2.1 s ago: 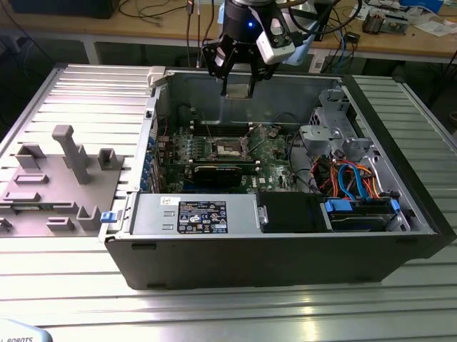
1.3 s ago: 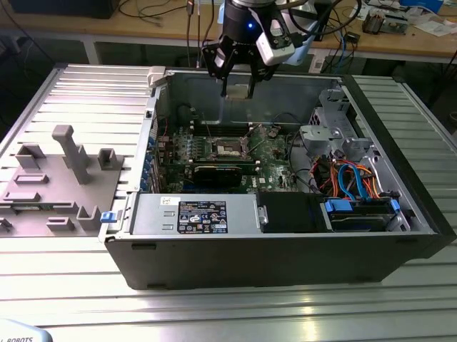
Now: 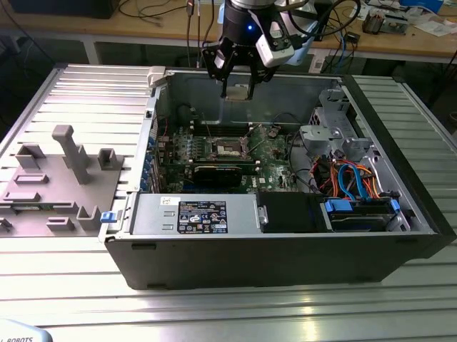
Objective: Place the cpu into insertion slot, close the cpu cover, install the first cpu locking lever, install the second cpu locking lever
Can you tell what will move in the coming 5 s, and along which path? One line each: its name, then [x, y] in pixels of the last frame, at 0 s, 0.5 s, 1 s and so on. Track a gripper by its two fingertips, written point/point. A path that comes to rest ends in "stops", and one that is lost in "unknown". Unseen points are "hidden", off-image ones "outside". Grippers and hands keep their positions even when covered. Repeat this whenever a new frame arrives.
silver CPU chip: [237, 93] [237, 95] [237, 95] [236, 96] [236, 98] [236, 100] stops
gripper: [247, 97]/[225, 96] [247, 98]/[225, 97] [247, 99]/[225, 97] [247, 99]/[225, 98] [246, 104]/[225, 103] stops

